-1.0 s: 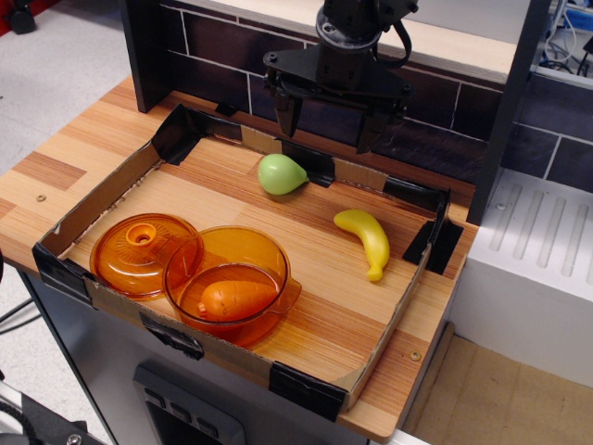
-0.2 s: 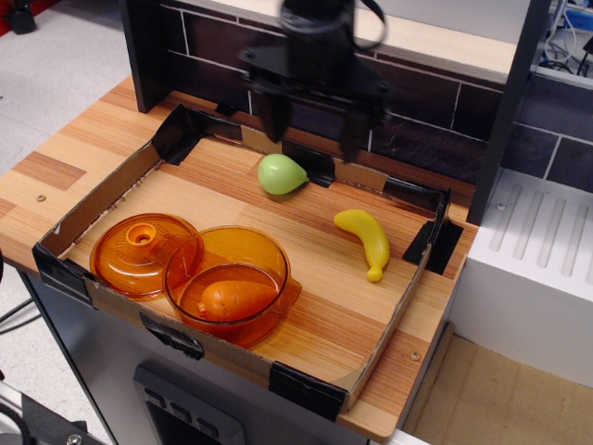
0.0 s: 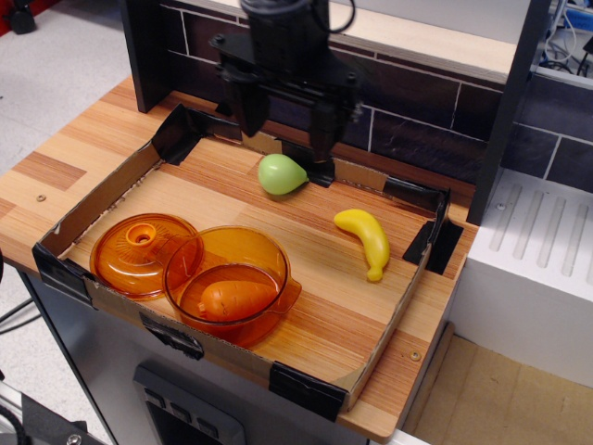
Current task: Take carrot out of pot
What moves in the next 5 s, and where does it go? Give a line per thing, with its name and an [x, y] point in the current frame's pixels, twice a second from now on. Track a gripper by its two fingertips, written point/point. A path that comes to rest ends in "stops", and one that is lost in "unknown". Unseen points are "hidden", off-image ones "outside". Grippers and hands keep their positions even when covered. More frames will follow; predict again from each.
orange toy carrot: [236, 299] [236, 299] [236, 299] [235, 299] [228, 298] [224, 296] [216, 290] [222, 228] [258, 172] [280, 182] [292, 210]
black robot gripper: [251, 134]/[321, 158] [199, 178]/[252, 217] [185, 222]/[233, 269] [191, 251]/[237, 300] [195, 265]/[241, 314] [197, 274]/[241, 318] [201, 272]/[237, 309] [210, 215]/[244, 248] [243, 163]/[283, 188] [265, 176]/[303, 199] [275, 204]/[314, 227]

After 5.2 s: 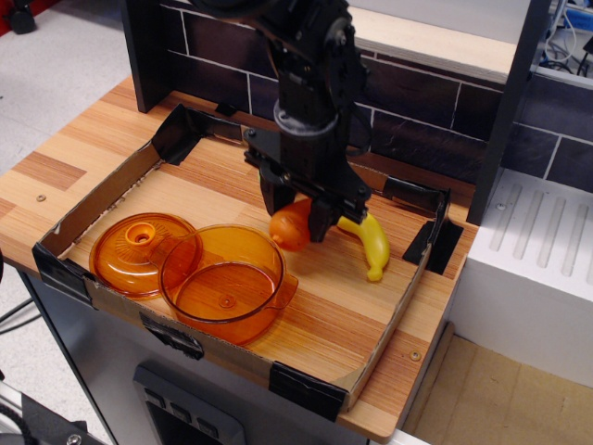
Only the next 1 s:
orange toy carrot: [296, 222] [298, 239] [312, 252]
black robot gripper: [278, 216]/[317, 240] [273, 228]/[325, 258] [273, 236]/[334, 269]

